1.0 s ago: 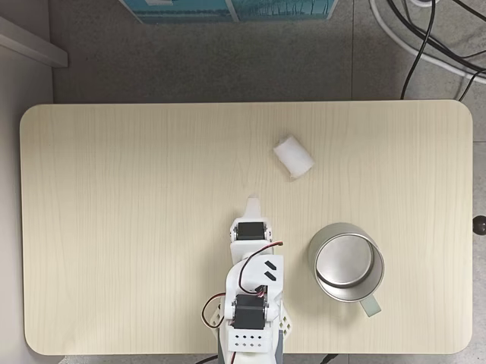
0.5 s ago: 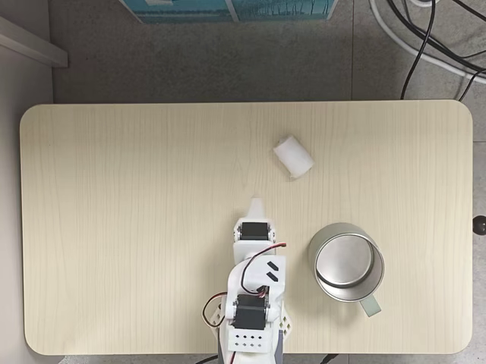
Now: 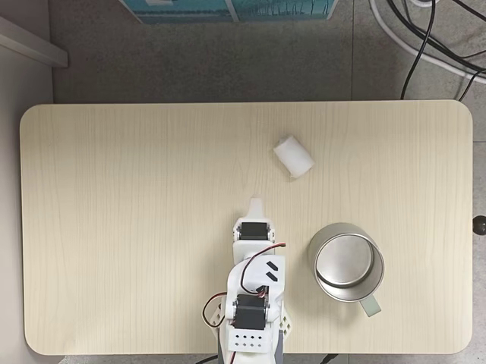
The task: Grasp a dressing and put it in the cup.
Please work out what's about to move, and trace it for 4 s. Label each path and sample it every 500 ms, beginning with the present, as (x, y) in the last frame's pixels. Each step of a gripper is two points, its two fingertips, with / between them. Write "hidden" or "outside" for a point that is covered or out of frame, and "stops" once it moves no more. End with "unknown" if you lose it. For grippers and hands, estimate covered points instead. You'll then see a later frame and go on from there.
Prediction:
white gauze roll: (293, 157) (293, 157) (293, 157) (292, 158) (291, 161) (294, 168) (316, 192) (350, 240) (360, 261)
white robot gripper: (256, 199)/(256, 195) (267, 183)/(265, 184) (292, 153)/(286, 170) (299, 154)/(291, 174) (301, 158)/(292, 174) (305, 165)/(295, 180) (328, 190)/(317, 204) (361, 238)/(349, 252) (370, 260)/(358, 273)

